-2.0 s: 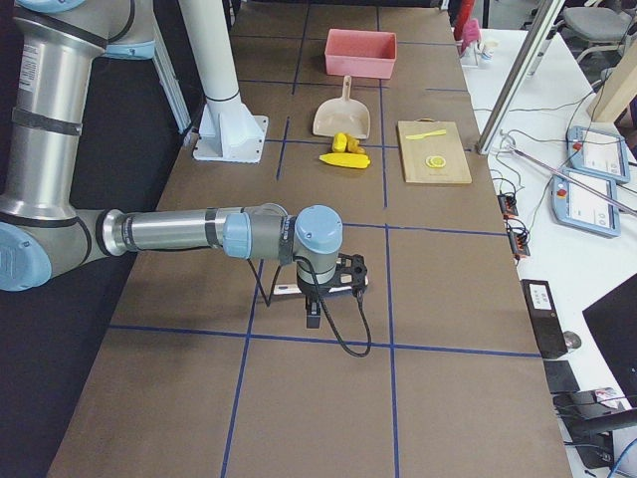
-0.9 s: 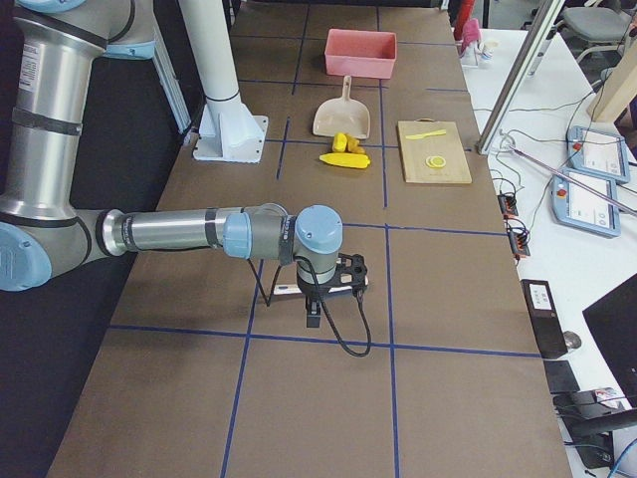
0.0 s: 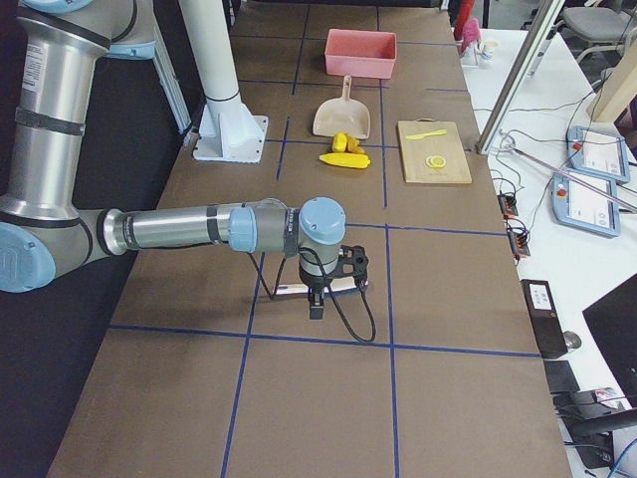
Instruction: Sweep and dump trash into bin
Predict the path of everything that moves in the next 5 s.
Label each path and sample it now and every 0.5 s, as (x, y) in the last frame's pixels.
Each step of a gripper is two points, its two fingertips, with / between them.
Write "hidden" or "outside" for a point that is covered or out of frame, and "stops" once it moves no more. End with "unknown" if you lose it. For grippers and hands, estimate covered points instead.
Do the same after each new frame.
hand brush with dark bristles: (326, 287) (326, 287) (326, 287) (326, 287) (327, 286) (327, 283) (327, 279) (328, 257) (328, 235) (327, 229) (327, 221)
robot's left gripper: outside (347, 8)/(339, 15) (353, 25)/(341, 30) (353, 38)/(339, 43) (352, 43)/(337, 47) (351, 43)/(335, 47) (348, 47)/(332, 50) (342, 59)/(325, 61) (345, 73)/(325, 74) (355, 80)/(334, 80) (355, 86)/(335, 85)
robot's right gripper: (314, 280)/(314, 313) (312, 273)/(316, 305) (310, 268)/(315, 298) (305, 265)/(308, 294) (296, 273)/(300, 300) (294, 282)/(298, 308) (295, 280)/(296, 288) (298, 253)/(299, 260) (296, 234)/(297, 242) (295, 229)/(295, 237) (296, 220)/(297, 227)

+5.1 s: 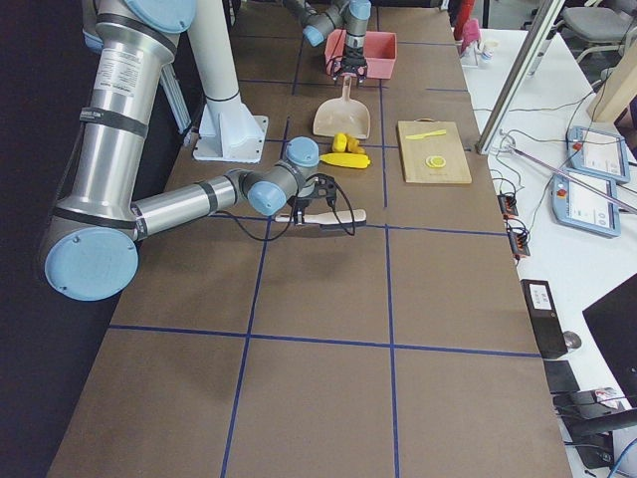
hand brush with dark bristles: (327, 219) (326, 207) (324, 197) (324, 188) (324, 180) (325, 173) (326, 169) (327, 166) (328, 164) (330, 158) (334, 148)
robot's left gripper: (354, 88)/(334, 87) (354, 94)/(335, 91) (355, 96)/(336, 93) (355, 96)/(336, 94) (353, 97)/(335, 95) (348, 98)/(338, 97) stops
robot's right gripper: (297, 218)/(297, 225) (296, 207)/(296, 214) (295, 191)/(295, 197) (300, 169)/(300, 175) (298, 168)/(297, 173) (296, 166)/(296, 172) (296, 165)/(296, 170) (300, 159)/(299, 164) (302, 158)/(301, 163) (303, 152)/(303, 157) (308, 142)/(307, 147)

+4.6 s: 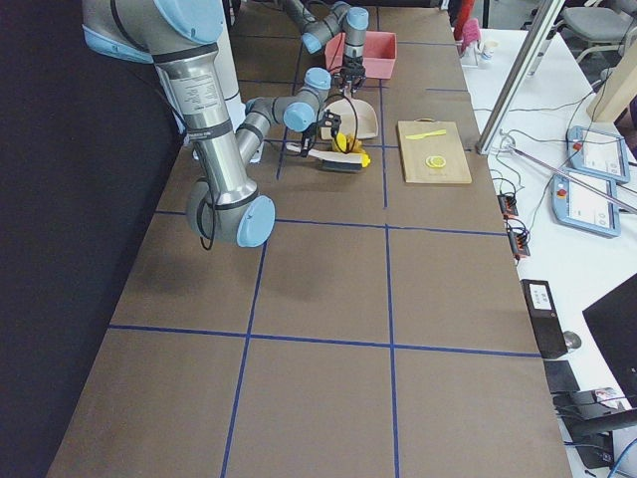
hand brush with dark bristles: (330, 157) (334, 147) (337, 136) (340, 129) (343, 125) (344, 125) (339, 140) (334, 155) (337, 149) (341, 141) (344, 134)
yellow toy corn cob: (346, 158) (348, 153) (349, 147) (350, 145) (349, 146) (348, 146) (348, 147) (347, 147) (347, 147) (350, 140) (352, 132)
yellow toy potato: (339, 142) (337, 139) (336, 135) (334, 131) (334, 129) (333, 127) (333, 127) (333, 127) (335, 126) (336, 125) (337, 121)
tan toy ginger root: (353, 145) (353, 142) (353, 138) (354, 135) (354, 135) (354, 134) (354, 134) (354, 134) (354, 134) (354, 130) (355, 123)
robot's right gripper: (304, 151)/(303, 156) (309, 141)/(308, 146) (312, 131)/(311, 136) (313, 121)/(312, 126) (315, 117)/(314, 122) (318, 118)/(316, 122) (311, 139)/(309, 143) (307, 145)/(305, 149) (312, 141)/(310, 145) (316, 133)/(314, 137) (320, 126)/(318, 130)

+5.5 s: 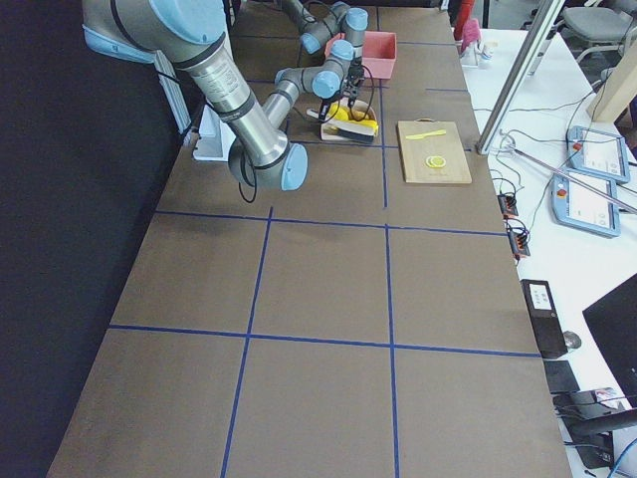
hand brush with dark bristles: (346, 126) (347, 126) (347, 126) (348, 126) (349, 122) (350, 120) (348, 125) (345, 131) (344, 143) (351, 157) (358, 171)
beige dustpan: (349, 116) (349, 116) (349, 116) (348, 116) (348, 116) (347, 115) (347, 115) (348, 113) (357, 101) (369, 71) (380, 41)
yellow toy corn cob: (354, 124) (353, 124) (352, 124) (351, 123) (349, 123) (348, 123) (349, 121) (352, 118) (359, 110) (370, 78) (382, 46)
yellow toy potato: (339, 115) (338, 114) (337, 113) (335, 113) (333, 116) (333, 117) (333, 116) (335, 114) (343, 107) (353, 77) (364, 47)
tan toy ginger root: (357, 116) (357, 116) (356, 116) (355, 115) (354, 115) (353, 114) (353, 113) (354, 111) (361, 103) (368, 72) (376, 40)
robot's left gripper: (347, 99)/(340, 98) (347, 99)/(340, 99) (347, 99)/(340, 98) (347, 98)/(340, 98) (347, 98)/(340, 98) (347, 98)/(340, 97) (345, 98)/(338, 98) (345, 98)/(338, 97) (348, 87)/(341, 87) (356, 61)/(349, 61) (365, 32)/(358, 33)
robot's right gripper: (322, 118)/(320, 122) (318, 114)/(317, 118) (318, 115)/(317, 119) (322, 117)/(321, 121) (324, 112)/(323, 117) (325, 109)/(323, 113) (325, 109)/(324, 114) (318, 119)/(316, 123) (317, 129)/(314, 134) (324, 142)/(321, 147) (330, 158)/(327, 163)

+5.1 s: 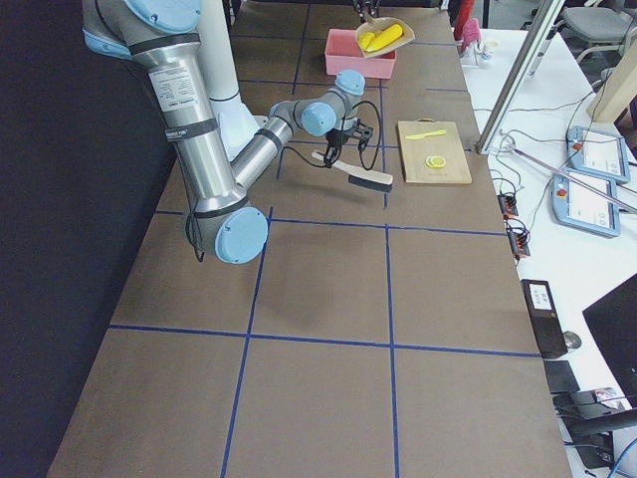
hand brush with dark bristles: (359, 174) (360, 176) (360, 177) (360, 177) (361, 178) (362, 180) (360, 184) (356, 194) (355, 196) (355, 196) (352, 201)
beige dustpan: (383, 34) (382, 23) (378, 16) (373, 14) (369, 13) (368, 14) (375, 17) (374, 40) (364, 65) (352, 89) (343, 106)
yellow toy corn cob: (385, 38) (384, 27) (379, 22) (371, 30) (364, 46) hidden hidden hidden hidden hidden hidden
yellow toy potato: (366, 40) (366, 30) (363, 22) (358, 21) (354, 24) hidden hidden hidden hidden hidden hidden
tan toy ginger root: (378, 33) (377, 23) (374, 14) (370, 13) (368, 18) hidden hidden hidden hidden hidden hidden
robot's left gripper: (367, 25)/(361, 26) (367, 8)/(361, 10) outside/(360, 1) outside outside outside outside (376, 16)/(369, 16) (362, 54)/(355, 53) (351, 79)/(343, 78) (342, 89)/(335, 88)
robot's right gripper: (330, 161)/(328, 166) (331, 165)/(329, 171) (331, 166)/(329, 171) (331, 166)/(329, 172) (331, 167)/(329, 172) (333, 169)/(330, 174) (330, 173)/(328, 178) (325, 184)/(323, 189) (322, 189)/(320, 194) stops

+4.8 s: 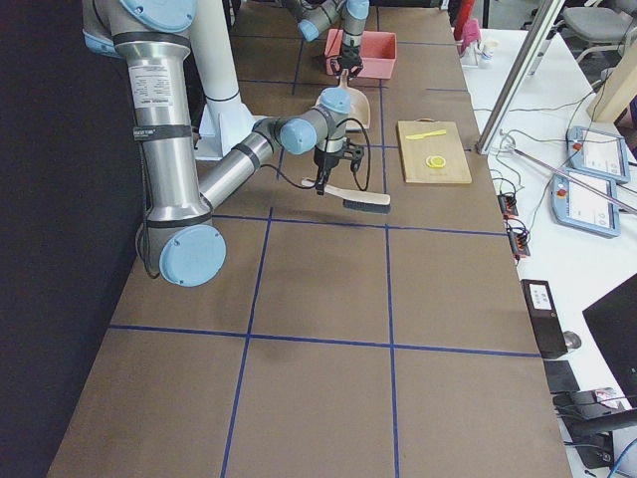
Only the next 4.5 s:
hand brush with dark bristles: (354, 196) (347, 210) (340, 223) (333, 236) (329, 249) (326, 262) (323, 272) (322, 274) (321, 272) (320, 270)
robot's left gripper: (345, 86)/(338, 85) (339, 92)/(331, 91) (344, 91)/(328, 89) (363, 73)/(344, 73) (383, 43)/(364, 47) (386, 36)/(367, 41) (389, 30)/(371, 36) stops
robot's right gripper: (322, 188)/(320, 194) (321, 192)/(319, 197) (314, 205)/(312, 211) (300, 226)/(299, 232) (293, 249)/(292, 255) (291, 258)/(290, 265) (291, 259)/(289, 266) (290, 263)/(288, 269) (291, 260)/(288, 273) (297, 252)/(292, 273)

